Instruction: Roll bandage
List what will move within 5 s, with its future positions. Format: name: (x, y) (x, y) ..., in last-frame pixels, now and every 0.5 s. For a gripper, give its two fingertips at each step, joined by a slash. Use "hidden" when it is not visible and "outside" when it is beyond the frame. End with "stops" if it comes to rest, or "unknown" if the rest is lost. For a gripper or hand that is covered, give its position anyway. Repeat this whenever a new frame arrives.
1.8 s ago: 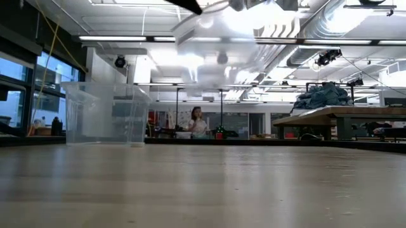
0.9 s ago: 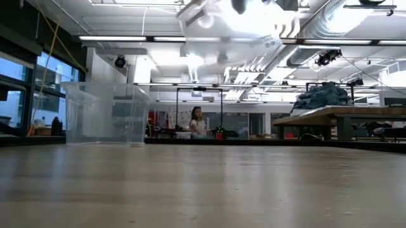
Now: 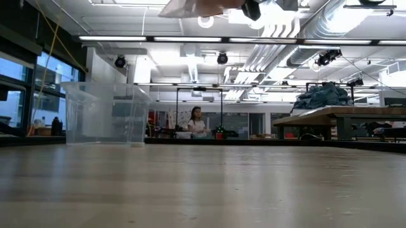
clear plastic bag: (200, 4) (202, 3) (195, 5) (192, 4) (189, 4) (189, 2) (182, 1) hidden hidden hidden hidden
robot's right gripper: outside/(206, 1) outside outside outside outside outside outside outside outside outside outside

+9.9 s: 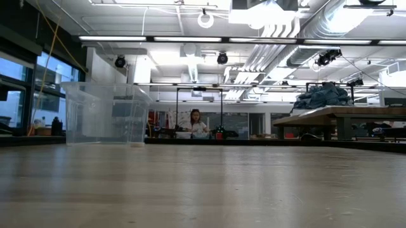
clear plastic bag: hidden hidden hidden hidden hidden hidden hidden hidden hidden (129, 40) (124, 87)
tan rolled bandage: hidden hidden hidden hidden hidden hidden hidden hidden hidden (127, 41) (122, 91)
robot's right gripper: outside outside outside outside outside outside outside outside outside (139, 9)/(139, 9) (129, 47)/(131, 56)

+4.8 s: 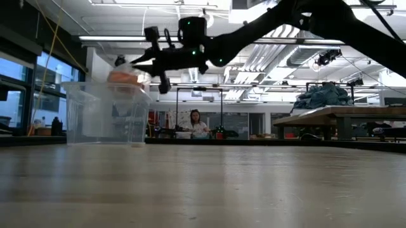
clear plastic bag: (129, 77) (116, 100) (103, 124) (103, 124) (146, 96) (173, 94) (197, 100) (208, 132) (214, 134) (218, 134) (221, 134)
tan rolled bandage: (125, 80) (117, 106) (110, 131) (110, 131) (150, 98) (174, 96) (196, 102) (208, 134) (215, 137) (218, 137) (221, 137)
clear plastic bin: (106, 113) (106, 113) (106, 113) (106, 113) (135, 75) (165, 66) (190, 65) (200, 92) (205, 96) (209, 97) (213, 97)
small white tape roll: (138, 144) (138, 144) (138, 144) (138, 144) (158, 145) stops
robot's left gripper: outside outside (112, 68)/(112, 67) (124, 103)/(124, 104) (160, 62)/(160, 62) (151, 29)/(149, 30) (119, 37)/(117, 37) (123, 44)/(109, 43) (140, 9)/(128, 3) (111, 69)/(111, 69) (128, 115)/(128, 115)
robot's right gripper: (130, 56)/(130, 58) (132, 21)/(134, 36) outside/(184, 3) outside outside outside outside outside (300, 2)/(306, 9) (308, 97)/(308, 97) (275, 94)/(275, 94)

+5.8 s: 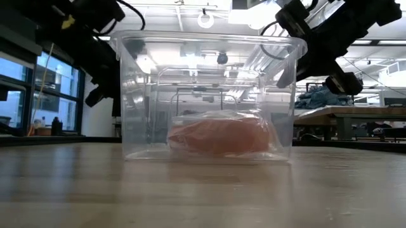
robot's left gripper: (147, 106)/(147, 106) (102, 99)/(102, 99) (111, 87)/(111, 87) (109, 21)/(109, 21) (103, 51)/(103, 51) (105, 53)/(105, 53) (105, 54)/(105, 53) (105, 54)/(105, 53) (105, 53)/(105, 53) (105, 54)/(105, 54) (95, 39)/(95, 39)
robot's right gripper: (278, 88)/(278, 88) (283, 84)/(283, 84) (299, 92)/(299, 92) (304, 54)/(304, 54) (297, 55)/(297, 55) (304, 46)/(304, 46) (303, 40)/(303, 40) (316, 106)/(316, 106) (313, 59)/(313, 59) (322, 55)/(322, 55) (328, 53)/(328, 53)

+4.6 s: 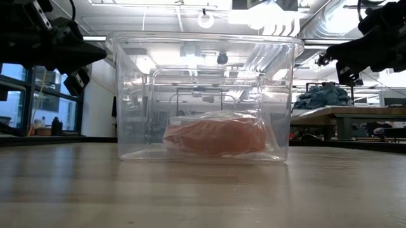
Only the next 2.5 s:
robot's left gripper: (105, 54)/(105, 54) (95, 36)/(95, 36) (97, 47)/(97, 47) stops

